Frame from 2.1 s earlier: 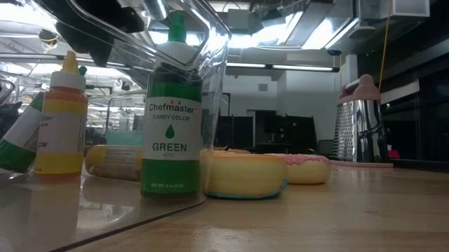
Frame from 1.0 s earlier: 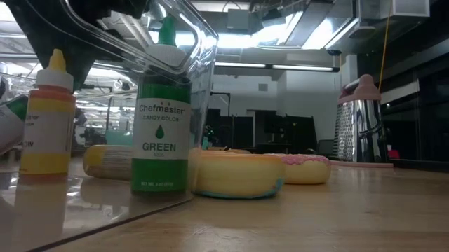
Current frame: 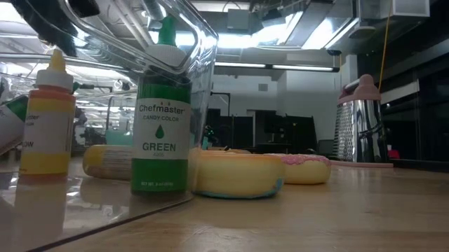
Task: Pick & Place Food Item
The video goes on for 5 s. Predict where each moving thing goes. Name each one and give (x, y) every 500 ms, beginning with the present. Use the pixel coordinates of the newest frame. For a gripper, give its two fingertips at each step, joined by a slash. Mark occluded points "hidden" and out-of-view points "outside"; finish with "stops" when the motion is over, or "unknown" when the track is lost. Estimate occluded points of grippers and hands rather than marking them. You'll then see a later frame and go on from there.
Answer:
robot's left gripper: (72, 53)/(57, 44) outside outside outside outside stops
robot's right gripper: outside outside/(207, 5) (173, 25)/(176, 53) (136, 62)/(142, 83) (123, 62)/(131, 84) (92, 71)/(101, 96) (84, 54)/(94, 82) (75, 57)/(86, 84) (72, 75)/(84, 102) (70, 75)/(81, 99) (73, 81)/(79, 94)

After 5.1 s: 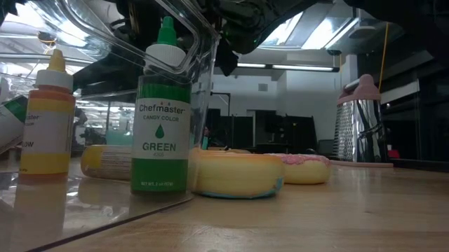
green candy color bottle: (162, 120) (162, 120) (162, 120) (162, 120) (162, 120) (162, 120) (162, 120) (162, 120) (158, 119) (150, 119) (150, 119)
yellow candy color bottle: (48, 125) (48, 125) (48, 125) (48, 125) (48, 125) (48, 125) (48, 125) (48, 125) (41, 124) (24, 123) (24, 123)
yellow candy color bottle: (128, 163) (128, 163) (128, 163) (128, 163) (128, 163) (128, 163) (128, 163) (128, 163) (130, 163) (139, 161) (170, 144)
robot's left gripper: outside outside outside (55, 11)/(45, 1) (58, 18)/outside (148, 56)/(144, 45) (152, 122)/(141, 117) (167, 129)/(149, 122) (152, 160)/(129, 149) (162, 180)/(141, 174) (198, 135)/(192, 132)
robot's right gripper: (73, 81)/(78, 93) (75, 86)/(75, 86) (74, 84)/(74, 84) (55, 14)/(58, 24) outside outside outside outside outside stops

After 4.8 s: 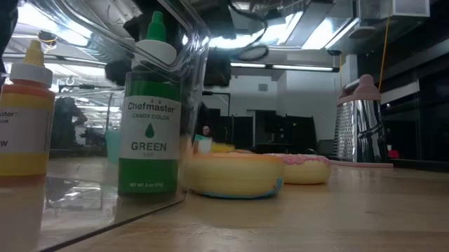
yellow candy color bottle: (170, 144) hidden hidden hidden (95, 1) (112, 0) (71, 0) (57, 4) (76, 82) (47, 160) (35, 176)
robot's left gripper: (182, 165)/(173, 163) (209, 67)/(204, 60) outside outside outside outside outside outside outside outside outside
robot's right gripper: outside outside outside (242, 48)/(247, 44) (244, 26)/(254, 23) (247, 16)/(258, 13) (247, 13)/(258, 10) (247, 13)/(258, 10) (247, 13)/(258, 10) (247, 12)/(259, 10) (250, 4)/(262, 0)

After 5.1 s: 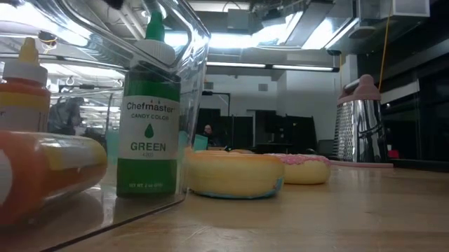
yellow candy color bottle: (233, 160) (233, 160) (233, 160) (233, 160) (233, 160) (229, 160) (226, 151) (226, 135) hidden (165, 21) (90, 16)
robot's left gripper: outside (180, 75)/(170, 69) (207, 110)/(196, 115) (209, 136)/(191, 144) (232, 148)/(208, 158) (242, 150)/(221, 160) (242, 176)/(221, 184) (238, 157)/(226, 165) (204, 71)/(197, 72) (181, 12)/(179, 3) outside

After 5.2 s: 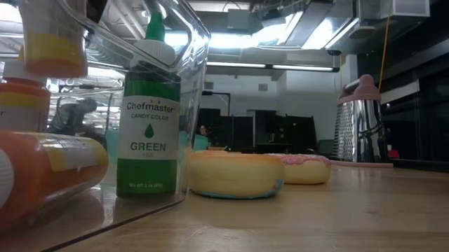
yellow candy color bottle: (53, 14) (51, 89) (40, 106) (37, 113) stops
robot's left gripper: outside (83, 19)/outside (79, 51)/(41, 27) outside outside (182, 0)/outside (183, 7)/(176, 1) (182, 8)/(175, 2) (181, 14)/(173, 8) stops
robot's right gripper: outside outside outside outside outside (231, 25)/(237, 25) (283, 121)/(288, 120) (310, 169)/(316, 165) (283, 133)/(291, 136) (292, 154)/(299, 157) (292, 160)/(300, 162)

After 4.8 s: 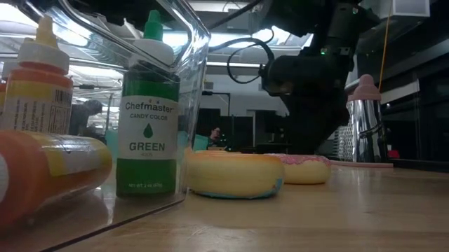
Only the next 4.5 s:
pink frosted donut: (297, 169) (297, 169) (296, 129) (402, 84) hidden hidden hidden hidden hidden hidden
robot's right gripper: (293, 160)/(301, 163) (297, 179)/(302, 179) (292, 138)/(292, 138) (400, 74)/(400, 74) outside outside outside outside outside/(291, 29) (260, 129)/(272, 147)

